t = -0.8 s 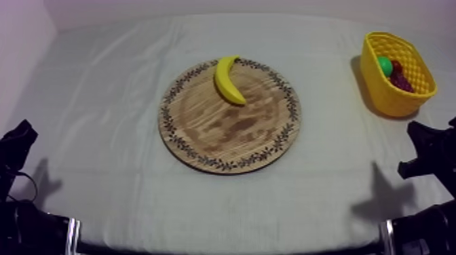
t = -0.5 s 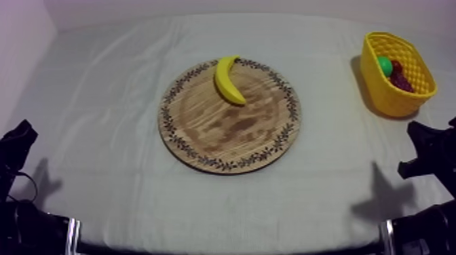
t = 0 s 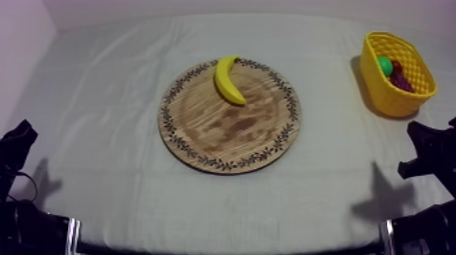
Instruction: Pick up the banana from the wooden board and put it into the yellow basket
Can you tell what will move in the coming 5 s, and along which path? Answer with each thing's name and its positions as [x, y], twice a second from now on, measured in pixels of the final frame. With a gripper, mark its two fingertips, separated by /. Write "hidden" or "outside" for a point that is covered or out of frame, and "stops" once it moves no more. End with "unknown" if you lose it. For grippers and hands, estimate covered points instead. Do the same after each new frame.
robot's right gripper: [406, 126]/[406, 126] [406, 126]/[406, 126] [405, 125]/[405, 124] [448, 59]/[448, 59] outside [303, 20]/[304, 20] [262, 54]/[262, 54] [231, 68]/[259, 64] [212, 68]/[253, 63] [207, 82]/[245, 75] [208, 90]/[239, 83]

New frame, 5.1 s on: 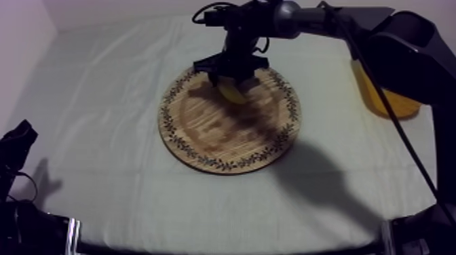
yellow banana: [227, 80] [239, 71] [304, 30] [395, 21] [414, 50] [400, 68] [392, 79] stops
robot's right gripper: [212, 90]/[235, 84] [224, 77]/[240, 73] [283, 31]/[301, 32] [376, 16]/[392, 22] [394, 43]/[410, 50] [391, 41]/[419, 54] [394, 12]/[426, 28] [399, 21]/[414, 27] [431, 61]/[432, 61] [436, 102]/[436, 102] [406, 129]/[406, 129]

